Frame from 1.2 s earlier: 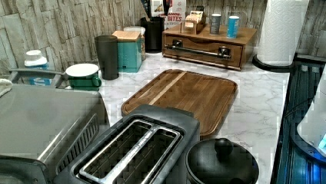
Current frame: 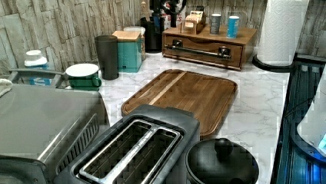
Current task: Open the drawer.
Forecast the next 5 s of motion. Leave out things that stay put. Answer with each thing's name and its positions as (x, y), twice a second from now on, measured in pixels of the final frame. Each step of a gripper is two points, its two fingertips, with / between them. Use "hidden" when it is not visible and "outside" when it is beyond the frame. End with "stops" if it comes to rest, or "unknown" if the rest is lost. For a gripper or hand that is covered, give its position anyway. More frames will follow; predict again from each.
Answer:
wooden drawer with metal handle: (208, 45) (208, 45) (208, 45) (208, 45) (208, 45) (208, 45) (208, 45) (208, 45) (207, 46) (203, 49) (199, 52)
black robot gripper: (158, 30)/(173, 25) (175, 30)/(188, 24) (181, 33)/(194, 26) (185, 36)/(195, 28) (183, 44)/(194, 35) (186, 55)/(195, 45) (187, 62)/(196, 52) (188, 65)/(197, 54) (187, 69)/(196, 57) (181, 73)/(190, 61) (176, 78)/(185, 65)

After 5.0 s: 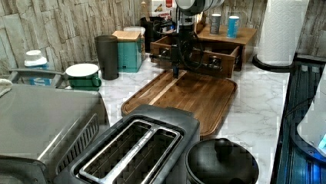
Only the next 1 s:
wooden drawer with metal handle: (199, 52) (194, 56) (193, 57)
black robot gripper: (176, 78)/(185, 65) (170, 83)/(181, 70) (169, 85)/(179, 72)

